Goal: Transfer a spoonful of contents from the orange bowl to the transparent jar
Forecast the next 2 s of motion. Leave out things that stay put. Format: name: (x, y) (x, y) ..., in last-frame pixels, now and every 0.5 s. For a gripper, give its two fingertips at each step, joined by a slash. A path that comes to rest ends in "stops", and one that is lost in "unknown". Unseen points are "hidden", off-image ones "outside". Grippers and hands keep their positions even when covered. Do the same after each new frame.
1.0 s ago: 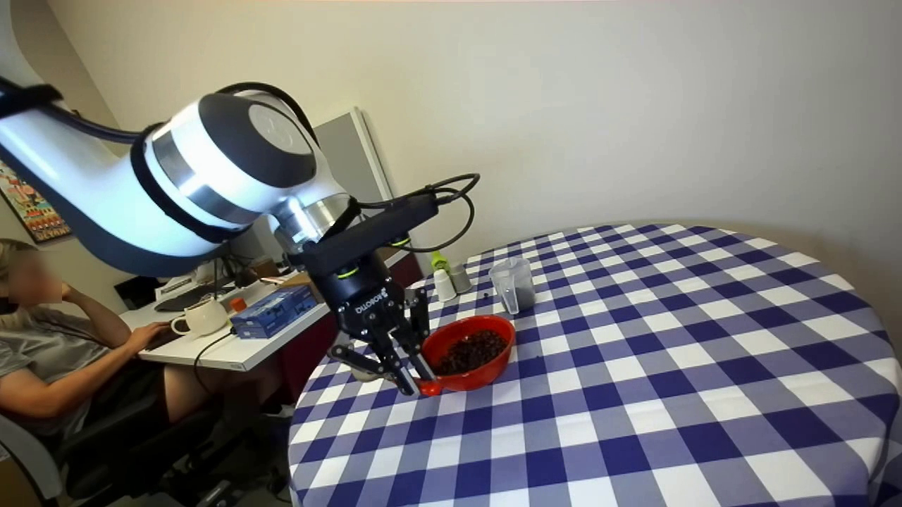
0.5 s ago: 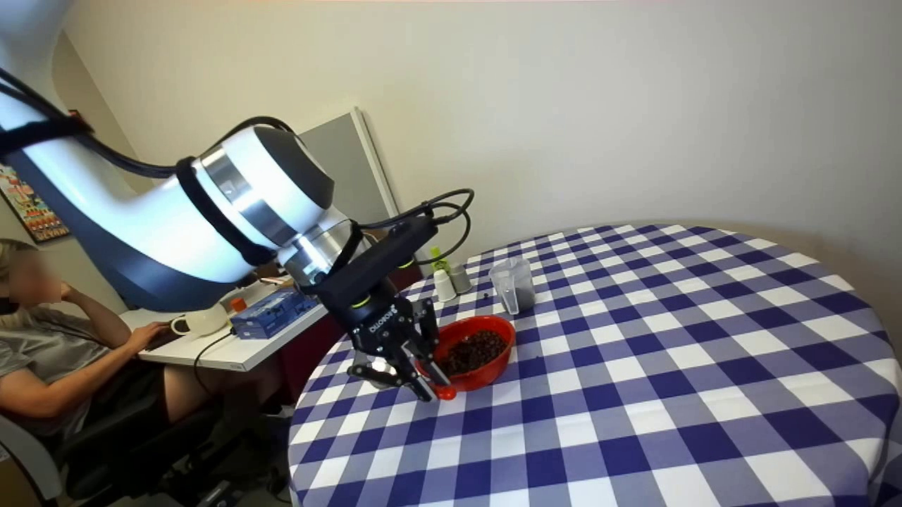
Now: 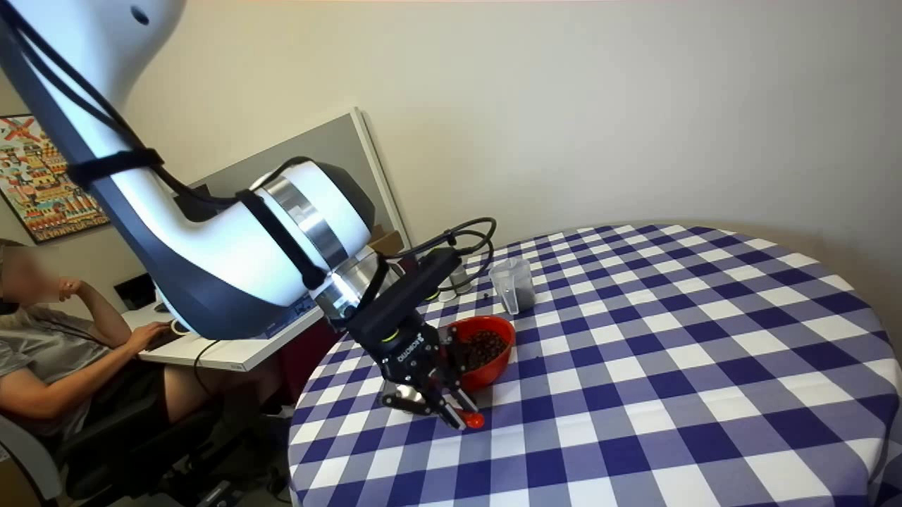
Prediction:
red-handled metal spoon: (435, 407) (436, 419) (437, 431) stops
gripper: (470, 411)/(461, 423) (469, 444)/(460, 456) (480, 423)/(452, 459) (472, 389)/(411, 422) (468, 260)/(412, 276)

